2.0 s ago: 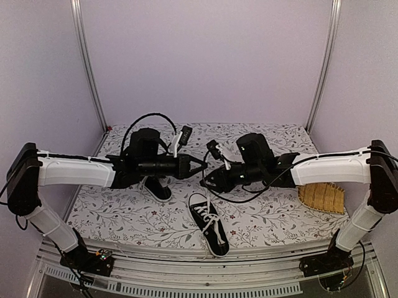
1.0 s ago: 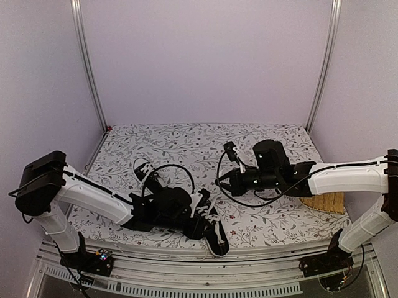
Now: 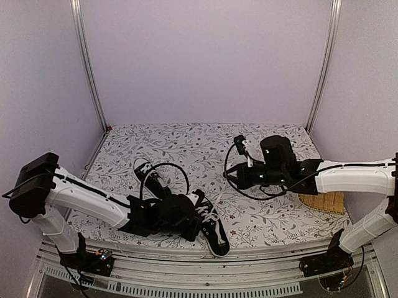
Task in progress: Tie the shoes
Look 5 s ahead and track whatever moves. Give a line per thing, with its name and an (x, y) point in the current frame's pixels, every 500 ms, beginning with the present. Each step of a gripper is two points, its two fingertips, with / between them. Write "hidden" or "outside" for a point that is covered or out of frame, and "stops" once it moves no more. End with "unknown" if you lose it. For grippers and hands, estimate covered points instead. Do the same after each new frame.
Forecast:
robot's left gripper: (202, 226)/(202, 226) (193, 230)/(193, 230) (196, 227)/(196, 227) (207, 206)/(207, 206) (206, 208)/(206, 208) (205, 208)/(205, 208) (204, 209)/(204, 209) (204, 208)/(204, 208) (205, 207)/(205, 207) (206, 205)/(207, 205) (187, 189)/(196, 189)
robot's right gripper: (225, 174)/(225, 174) (268, 173)/(268, 173) (275, 185)/(275, 185) (246, 172)/(246, 172) (188, 183)/(188, 183) (193, 187)/(204, 186) (217, 210)/(226, 201) (202, 219)/(212, 206) (195, 216)/(205, 205) (204, 209)/(205, 209) (208, 209)/(208, 209)

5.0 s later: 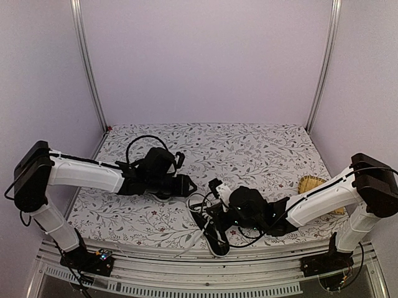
black sneaker with white laces: (209, 226) (209, 226) (209, 226) (210, 226) (216, 223) (210, 212) (210, 211) (210, 209) (210, 209) (209, 210) (210, 216)
robot's left gripper: (186, 189)/(196, 189) (190, 197)/(192, 197) (175, 203)/(175, 203) (193, 226)/(194, 226) (203, 215)/(203, 215) (201, 203)/(201, 203) (206, 197)/(206, 197) (223, 228)/(224, 228) (203, 222)/(221, 228) (194, 198)/(211, 201) (203, 191)/(216, 192)
robot's right gripper: (208, 209)/(208, 209) (208, 209)/(208, 209) (208, 209)/(209, 209) (211, 212)/(212, 212) (212, 205)/(212, 205) (210, 195)/(210, 195) (210, 194)/(210, 194) (210, 193)/(210, 193) (211, 189)/(211, 189) (211, 195)/(211, 195) (209, 199)/(209, 199)

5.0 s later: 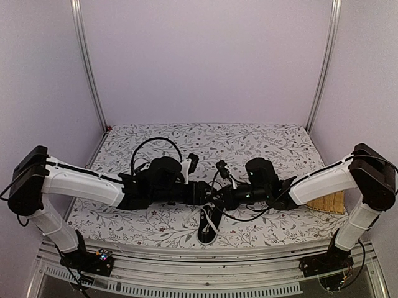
robot's left gripper: (202, 190)/(215, 191) (209, 192)/(217, 192) (211, 191)/(212, 191) (207, 194)/(208, 194) (207, 193)/(207, 193) (207, 193)/(207, 193) (203, 198)/(203, 198) (194, 215)/(196, 215) (180, 214)/(190, 214) (200, 184)/(210, 185) (199, 203)/(207, 204)
robot's right gripper: (209, 199)/(209, 199) (210, 200)/(210, 200) (206, 202)/(212, 197) (216, 229)/(224, 222) (213, 231)/(218, 227) (213, 225)/(213, 225) (220, 209)/(220, 209) (220, 206)/(220, 206) (219, 207)/(220, 207) (218, 215)/(219, 215) (219, 219)/(220, 219)

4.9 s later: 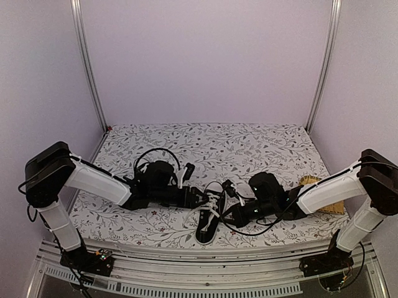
robot's left gripper: (199, 200)/(208, 200) (203, 212)/(203, 212) (206, 222)/(206, 222) (192, 204)/(202, 204) (198, 199)/(205, 199) (203, 205)/(207, 204) (205, 206)/(208, 206) (209, 205)/(209, 205) stops
robot's right gripper: (219, 219)/(220, 219) (220, 220)/(220, 220) (223, 219)/(224, 218) (224, 218)/(224, 218) (223, 218)/(224, 218) (223, 218)/(223, 218) (223, 218)/(223, 218) (223, 214)/(223, 214) (215, 202)/(215, 202) (214, 207)/(215, 207) (209, 207)/(209, 207)

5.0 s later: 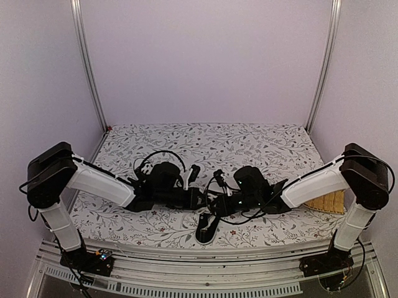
robot's left gripper: (210, 202)/(210, 202) (211, 207)/(211, 207) (202, 201)/(207, 201) (199, 199)/(204, 199) (205, 201)/(209, 201) (208, 202)/(212, 202) (211, 204)/(212, 203) (210, 205)/(210, 205) (206, 204)/(206, 204) stops
robot's right gripper: (209, 207)/(209, 207) (211, 203)/(211, 203) (211, 203)/(212, 203) (211, 204)/(211, 204) (211, 204)/(211, 204) (211, 205)/(211, 205) (211, 206)/(212, 205) (212, 206)/(213, 206) (213, 202)/(220, 201) (205, 203)/(210, 202) (205, 206)/(208, 206)

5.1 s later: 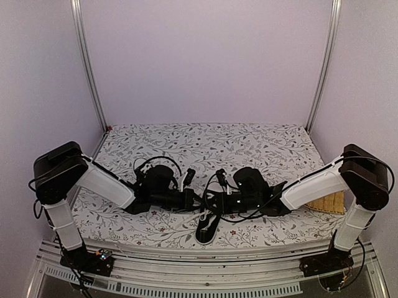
robot's left gripper: (206, 204)/(207, 204) (206, 204)/(206, 204) (205, 204)/(205, 204) (202, 200)/(209, 199) (202, 200)/(208, 199) (210, 191)/(218, 191) (207, 202)/(215, 204) (208, 204)/(219, 208) (209, 204)/(220, 208) (213, 204)/(213, 204) (210, 203)/(210, 203)
robot's right gripper: (205, 206)/(208, 206) (210, 203)/(210, 203) (217, 204)/(218, 204) (211, 206)/(218, 205) (221, 209)/(229, 206) (221, 217)/(226, 215) (222, 215)/(222, 215) (222, 214)/(222, 214) (221, 215)/(222, 214) (221, 214)/(222, 213) (212, 204)/(213, 204)

